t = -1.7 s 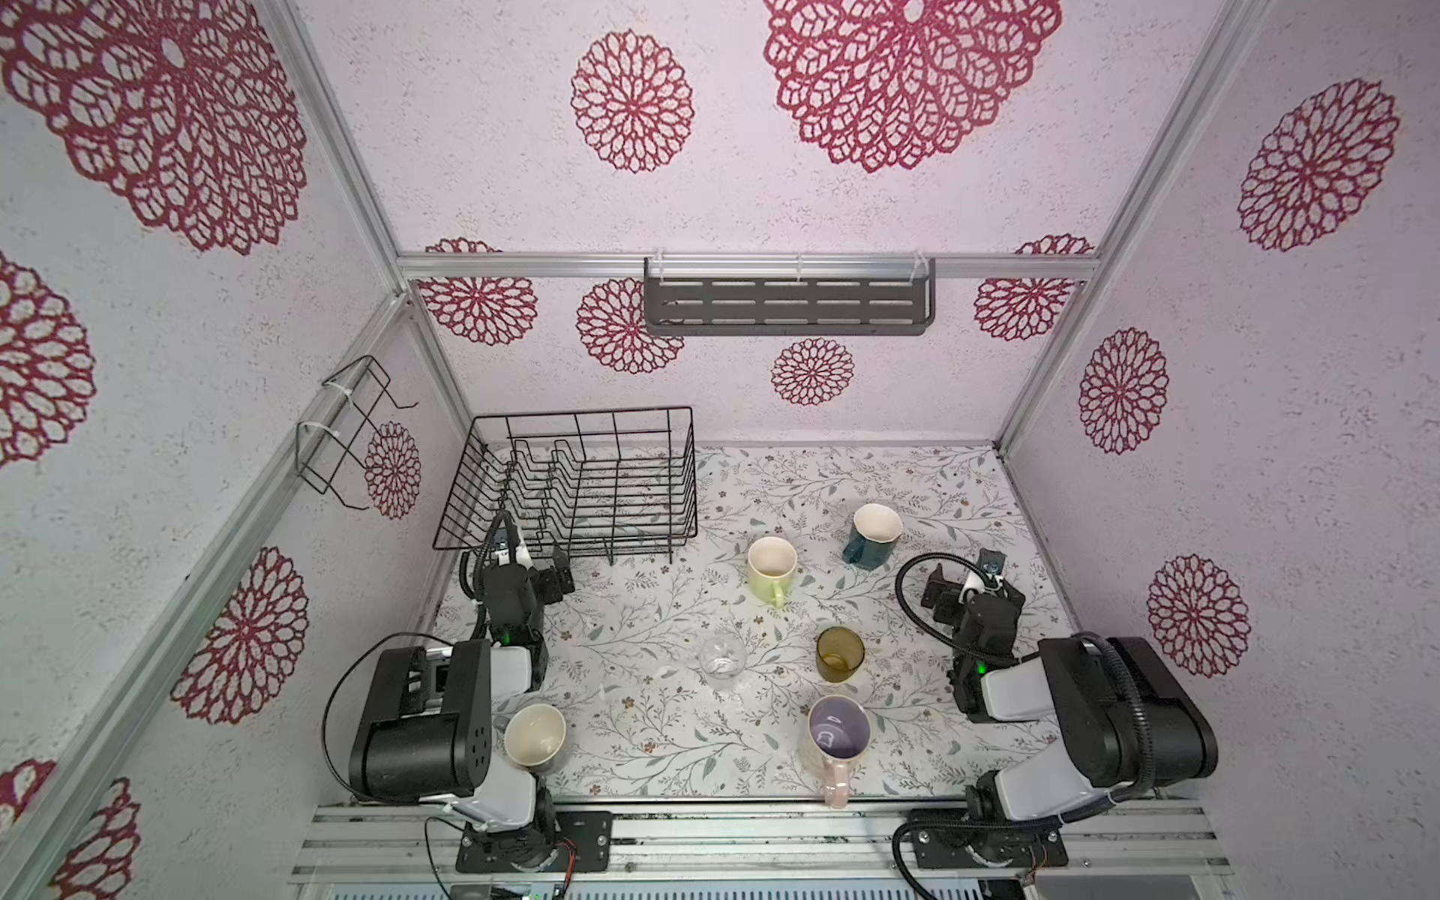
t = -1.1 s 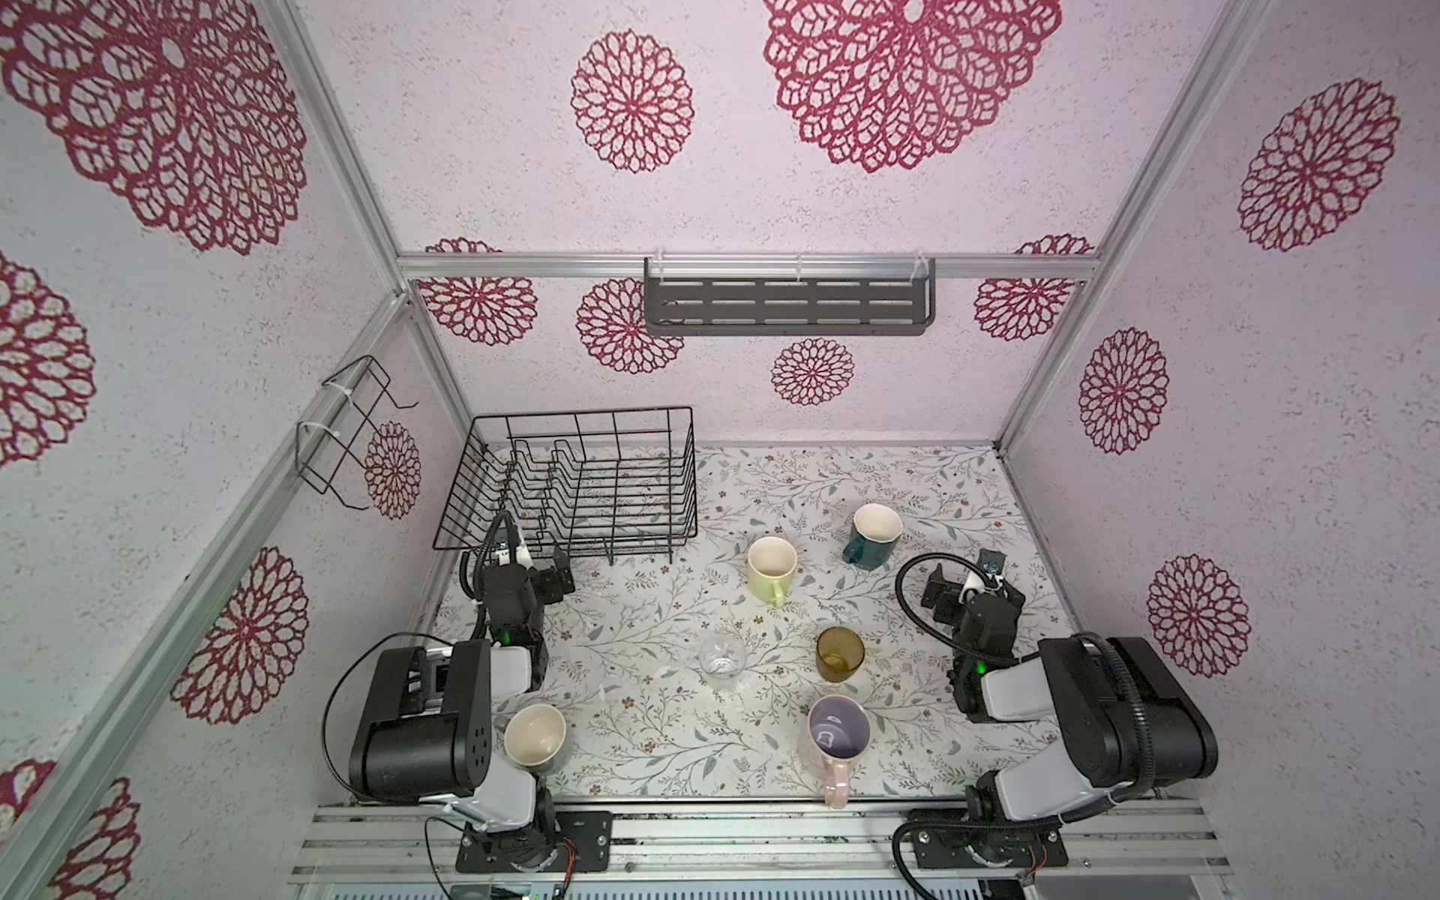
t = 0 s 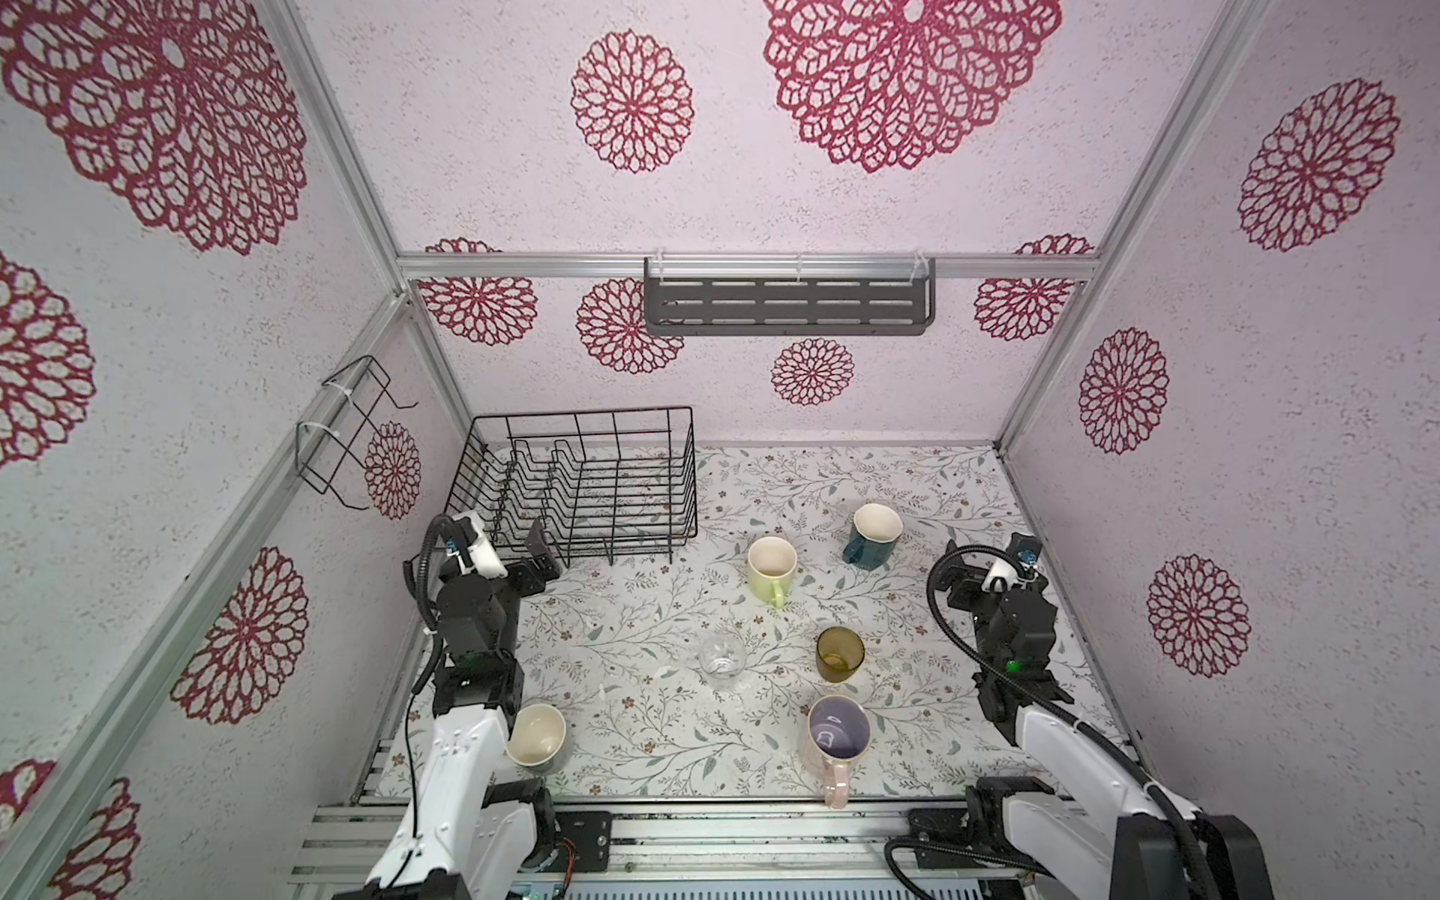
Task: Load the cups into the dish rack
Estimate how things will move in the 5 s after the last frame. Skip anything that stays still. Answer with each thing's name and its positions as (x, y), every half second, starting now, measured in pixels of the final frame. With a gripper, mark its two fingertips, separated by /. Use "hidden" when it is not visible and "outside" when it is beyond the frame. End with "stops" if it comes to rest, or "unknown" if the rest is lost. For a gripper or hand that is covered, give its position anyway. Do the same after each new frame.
grey cup with cream interior: (536, 738) (536, 738) (536, 738) (536, 738) (537, 739) (546, 739) (564, 721) (622, 662) (691, 596) (717, 582) (721, 565)
left gripper: (450, 529)/(538, 524) (484, 555)/(536, 572) (485, 571)/(520, 598) (465, 579)/(499, 605) (459, 584)/(495, 607) (460, 580)/(498, 603) (468, 575)/(506, 596) (508, 565)/(523, 600) (567, 552)/(554, 602) (648, 525)/(637, 568) (685, 517)/(671, 558)
right gripper: (952, 544)/(1033, 558) (788, 575)/(841, 566) (641, 633)/(670, 611) (549, 695)/(565, 674) (544, 717)/(557, 699) (557, 725)/(560, 706) (577, 723)/(580, 705) (640, 674)/(646, 657) (713, 613)/(724, 597) (741, 597)/(752, 576) (743, 583)/(754, 558)

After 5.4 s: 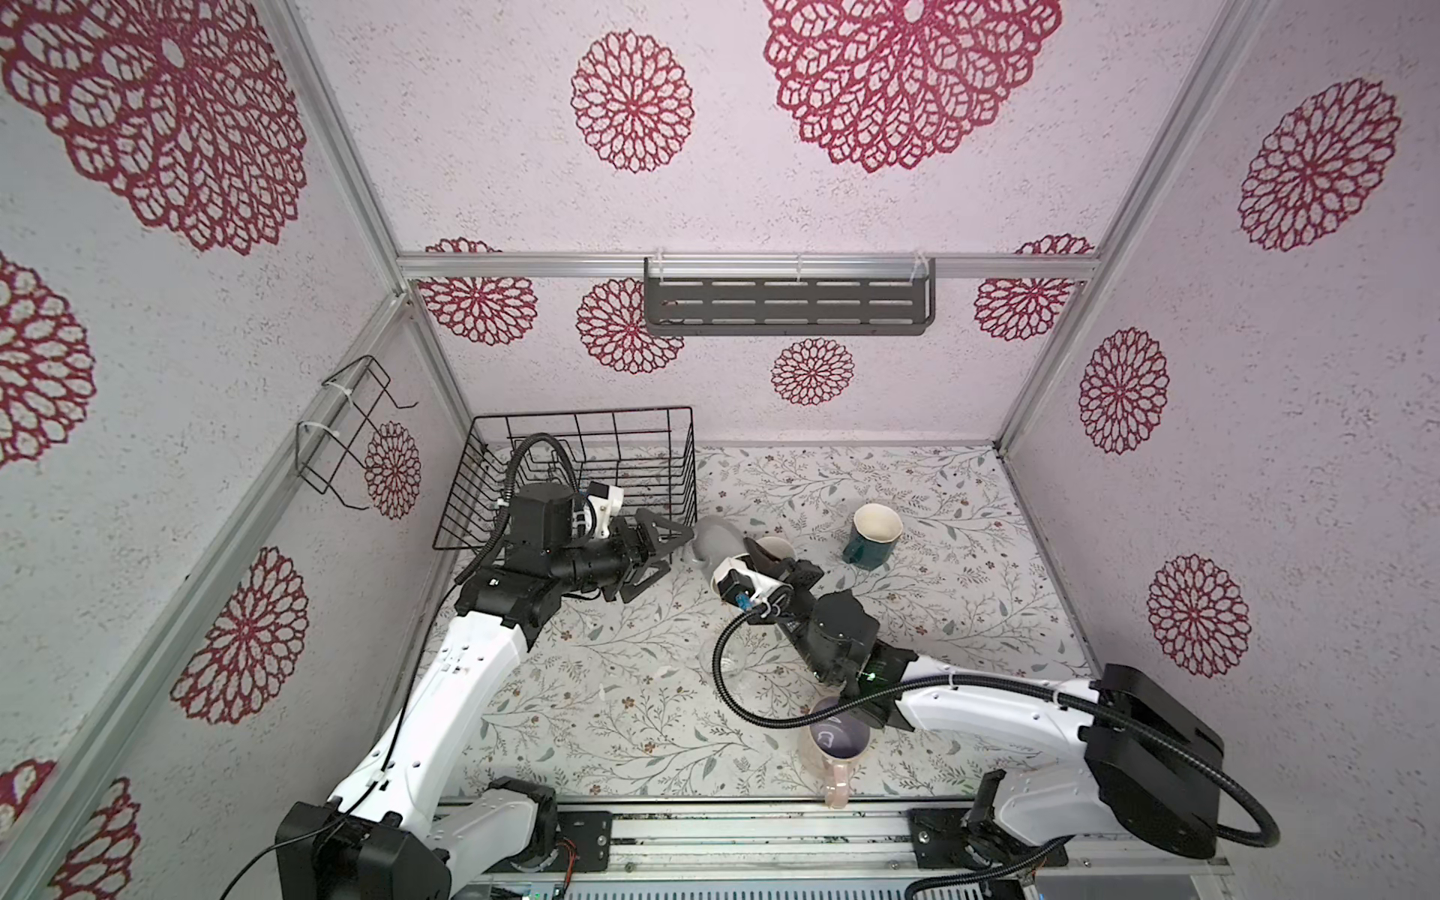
grey cup with cream interior: (722, 551) (704, 546) (704, 545) (691, 547) (660, 546) (674, 548) (707, 564) (720, 574) (720, 580) (722, 571) (721, 546)
left gripper: (691, 529)/(668, 569) (686, 539)/(670, 567) (682, 545)/(673, 560) (669, 546)/(661, 560) (640, 544)/(634, 560) (656, 553)/(649, 568) (689, 571)/(682, 585) (702, 577)/(693, 591) (701, 580)/(694, 594) (685, 564)/(707, 583) (664, 553)/(684, 576)
right gripper: (734, 569)/(747, 540) (711, 572)/(725, 535) (711, 575)/(722, 537) (710, 582)/(725, 546) (708, 582)/(736, 551) (713, 540)/(748, 526) (710, 557)/(734, 535) (703, 567)/(735, 545) (698, 573)/(734, 550) (701, 565)/(735, 544) (702, 539)/(735, 525)

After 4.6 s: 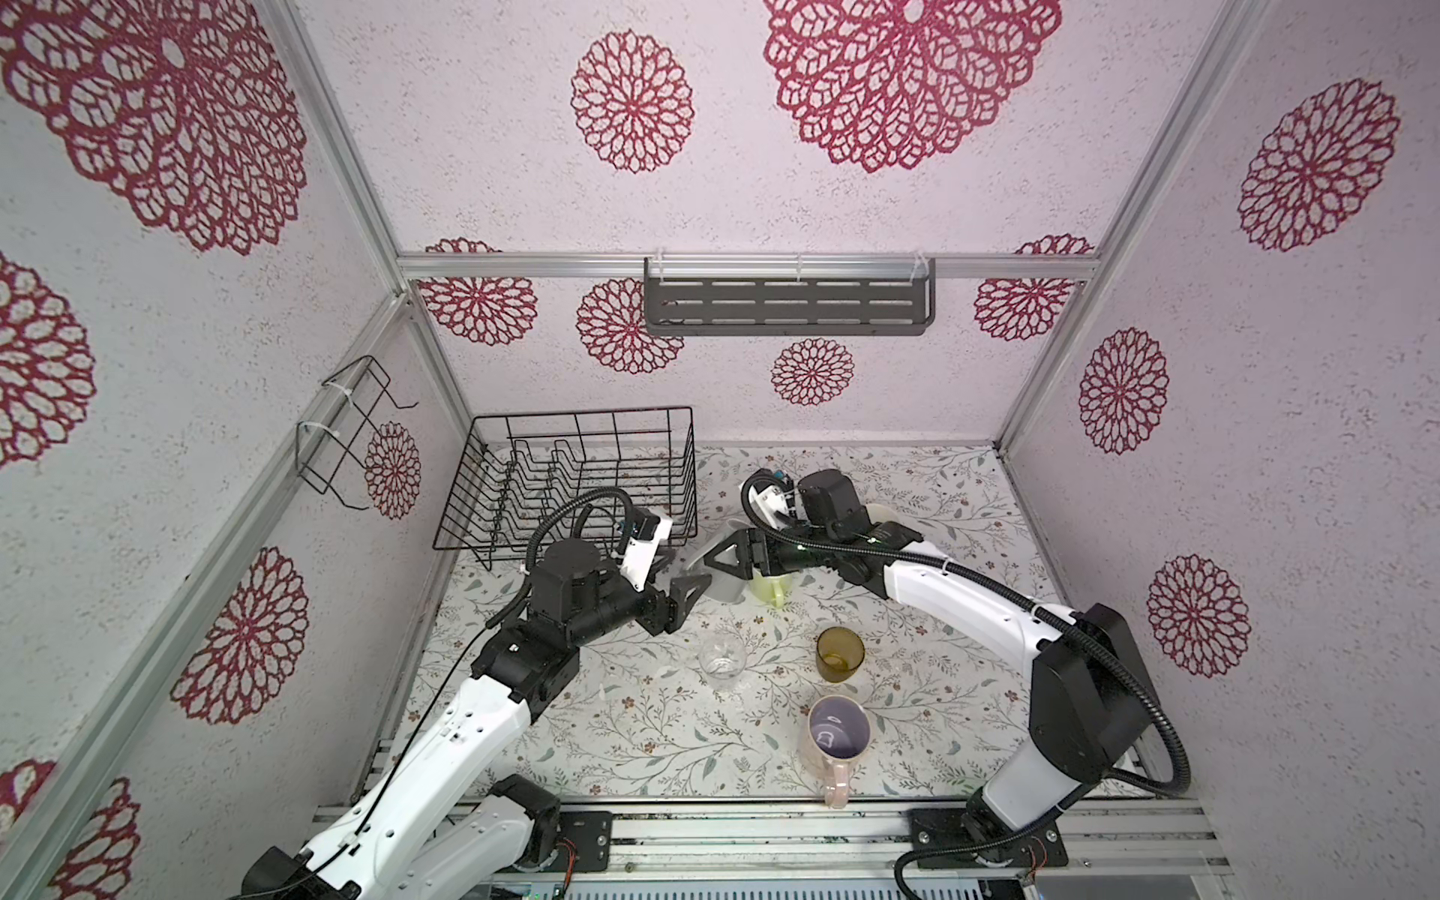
grey cup with cream interior: (722, 567) (721, 538) (724, 534) (683, 504) (668, 513) (671, 525) (671, 525) hidden hidden hidden hidden
left gripper: (680, 558)/(711, 580) (659, 552)/(674, 574) (643, 543)/(650, 566) (575, 534)/(595, 565) (559, 539)/(583, 574) stops
right gripper: (702, 560)/(736, 540) (702, 531)/(734, 519) (715, 538)/(741, 520) (675, 499)/(700, 489) (651, 514)/(679, 504) (650, 531)/(681, 518) (651, 530)/(682, 518) (645, 531)/(677, 519) stops

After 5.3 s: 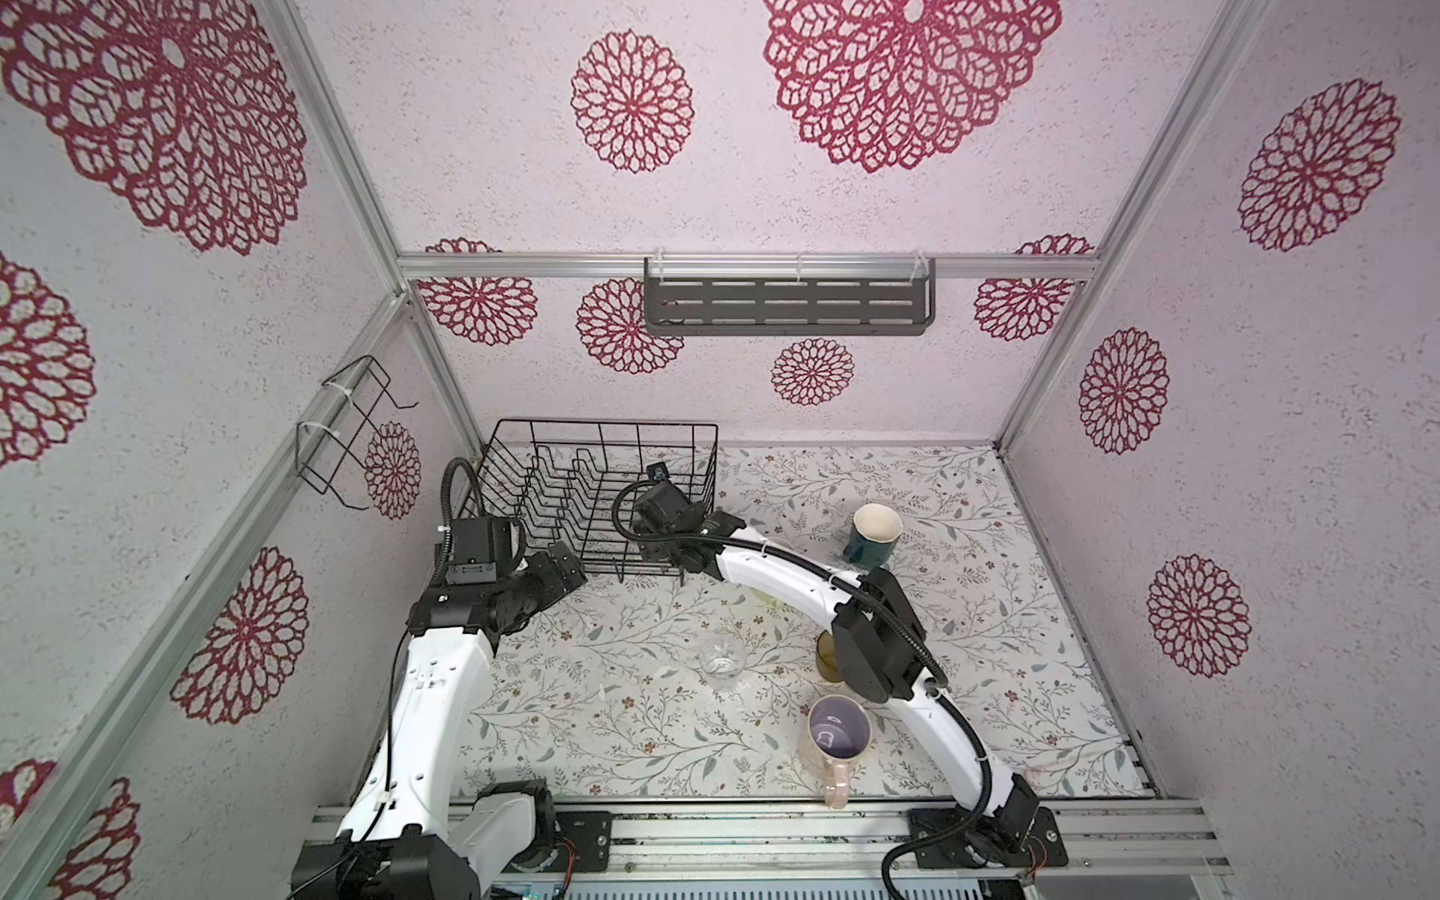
right gripper: (639, 540)/(670, 526) (641, 542)/(673, 529) (644, 542)/(675, 529) (648, 542)/(682, 531) (651, 540)/(684, 530) (653, 538)/(687, 529) (660, 536)/(698, 527) stops

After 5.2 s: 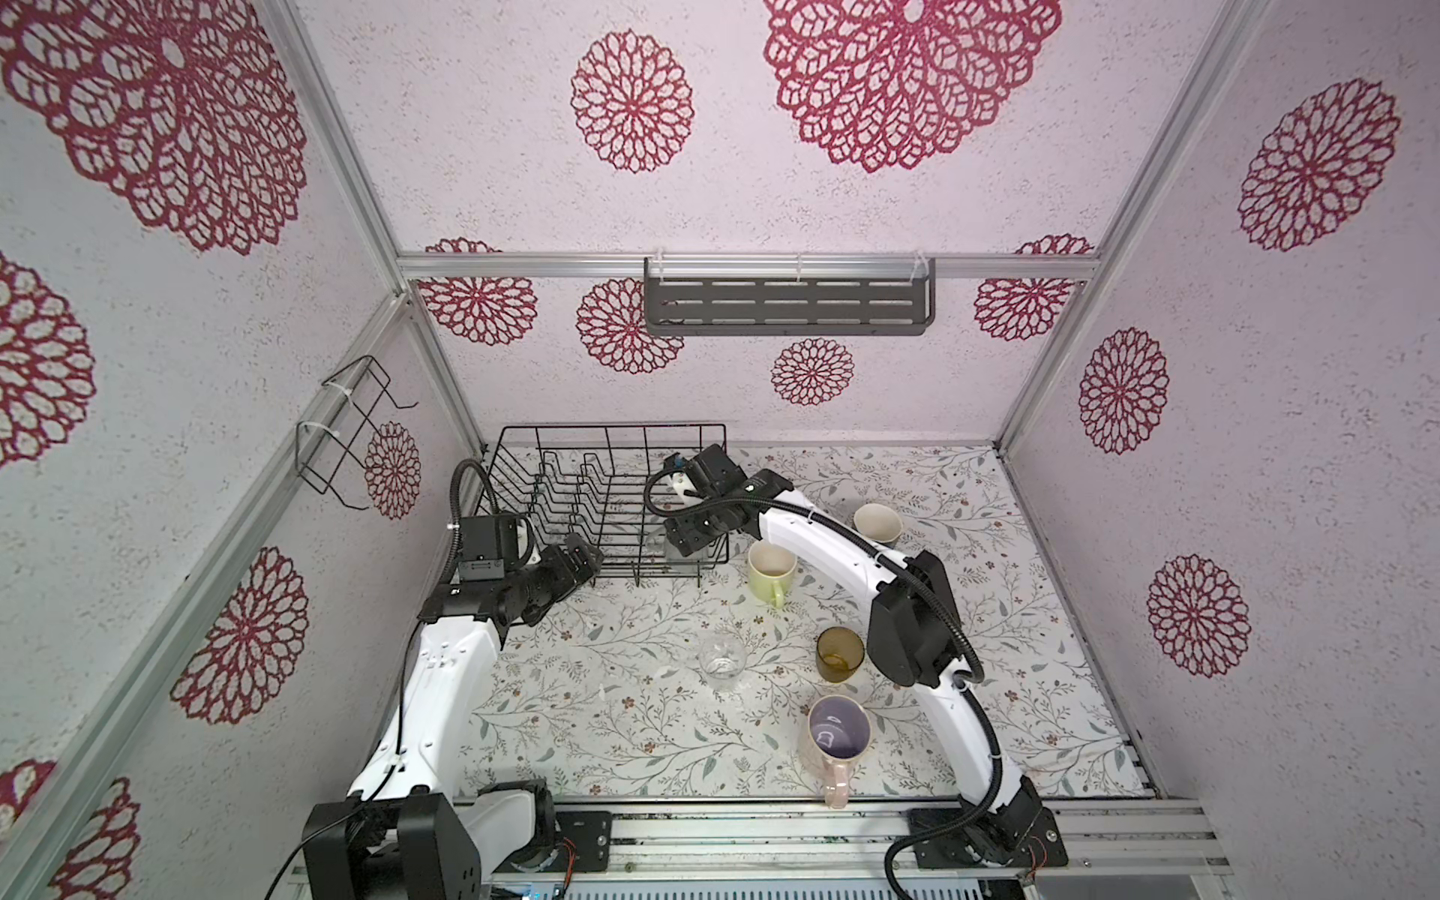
clear glass cup: (720, 655) (720, 655) (720, 655) (721, 656) (723, 659) (727, 617) (732, 568) (748, 550) (747, 537) (734, 521) (725, 503)
left gripper: (578, 538)/(601, 571) (620, 546)/(635, 576) (694, 581)/(701, 609) (722, 632)/(716, 664) (720, 643)/(713, 666) (715, 605)/(708, 623) (712, 558)/(705, 572) (729, 540)/(723, 553) (728, 529)/(721, 544) (695, 528)/(687, 554) (634, 536)/(638, 572)
right gripper: (664, 535)/(709, 524) (693, 527)/(730, 516) (807, 554)/(840, 548) (834, 558)/(865, 551) (828, 560)/(859, 553) (793, 566)/(817, 577) (761, 562)/(773, 595) (758, 531)/(764, 574) (748, 517)/(759, 564) (728, 502)/(747, 541) (714, 491)/(738, 516)

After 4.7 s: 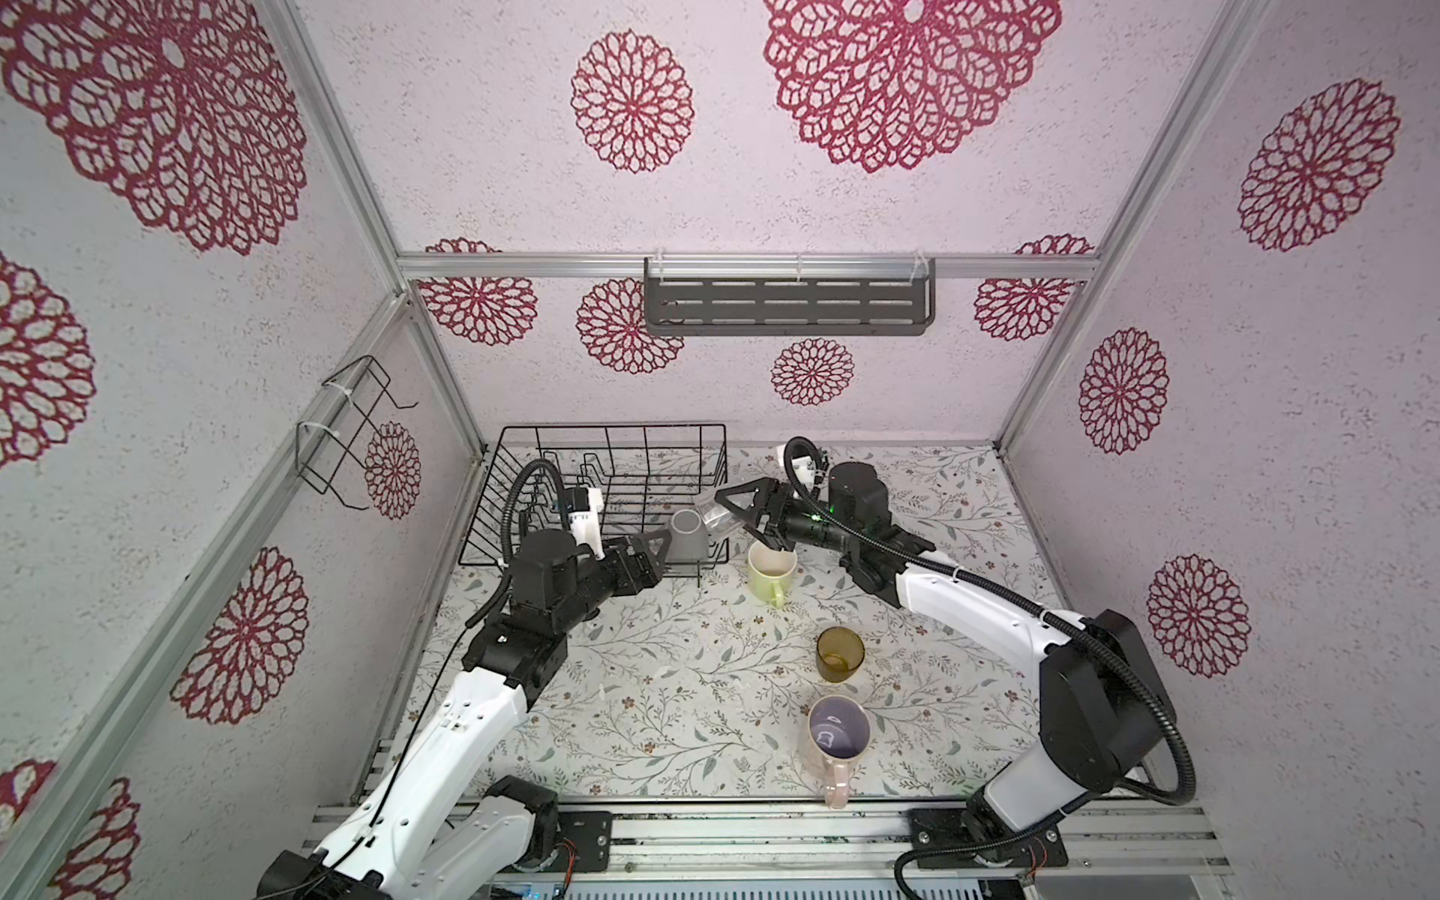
clear glass cup: (727, 513) (723, 494) (668, 502) (636, 521) (618, 530) (613, 531) stops
left gripper: (670, 531)/(662, 567) (603, 541)/(618, 577) (547, 544)/(572, 578) (534, 556)/(560, 585) (530, 562)/(558, 589) (531, 562)/(560, 589) (531, 562)/(560, 589) (535, 568)/(562, 593) (536, 569)/(562, 594) (550, 566)/(574, 591) (598, 553)/(610, 578)
right gripper: (716, 495)/(740, 526) (712, 488)/(735, 506) (650, 495)/(677, 502) (620, 517)/(647, 521) (603, 529)/(630, 533) (599, 532)/(626, 537) (597, 533)/(624, 538) (593, 537)/(622, 540) (590, 538)/(623, 540) (603, 532)/(638, 534) (657, 511)/(688, 517)

